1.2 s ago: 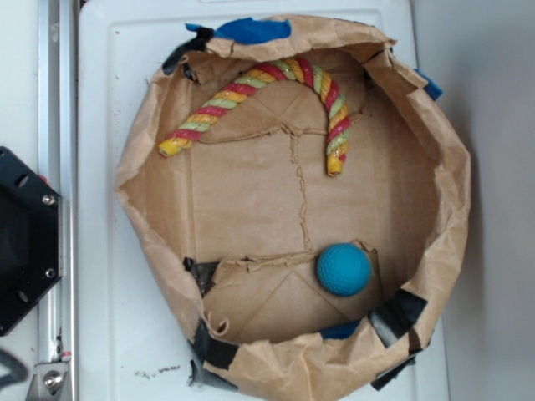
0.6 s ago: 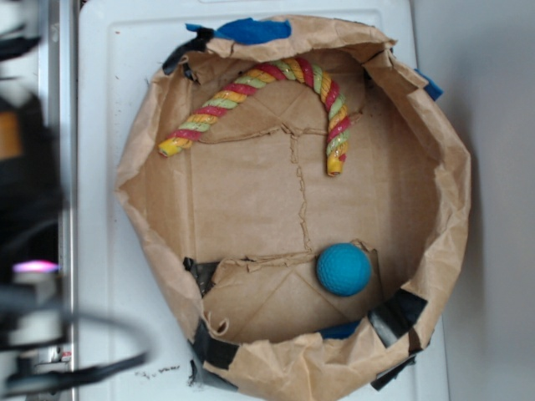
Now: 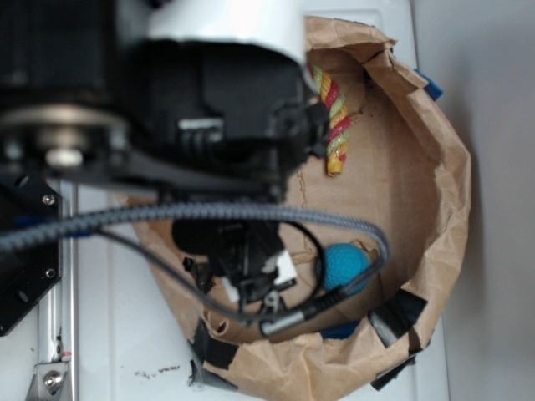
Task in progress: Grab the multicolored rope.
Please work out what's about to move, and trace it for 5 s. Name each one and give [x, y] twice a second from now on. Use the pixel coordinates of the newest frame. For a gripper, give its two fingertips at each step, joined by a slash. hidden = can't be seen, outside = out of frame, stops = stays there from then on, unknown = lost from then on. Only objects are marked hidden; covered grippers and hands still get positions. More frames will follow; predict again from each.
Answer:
robot's right gripper: [218, 162]/[252, 275] [213, 177]/[281, 264] [213, 177]/[283, 264] [256, 173]/[339, 227] [268, 162]/[344, 199] [265, 158]/[341, 191] [268, 156]/[343, 189] [311, 153]/[382, 177] [326, 149]/[399, 170] [321, 142]/[389, 166] [327, 150]/[384, 175]

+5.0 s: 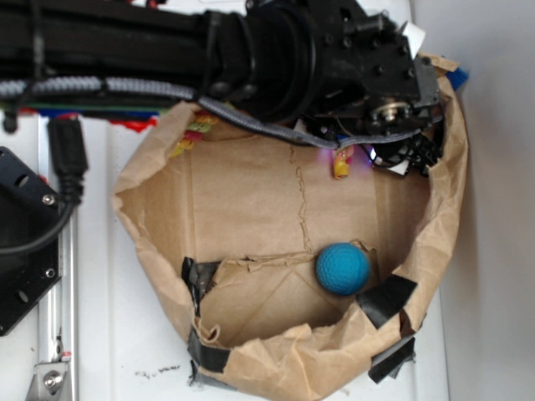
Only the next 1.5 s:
multicolored twisted rope: [272, 107] [270, 107] [268, 107] [261, 140]
robot's right gripper: [327, 150]/[384, 175] [331, 154]/[368, 170] [334, 157]/[363, 170] [314, 183]/[347, 203]

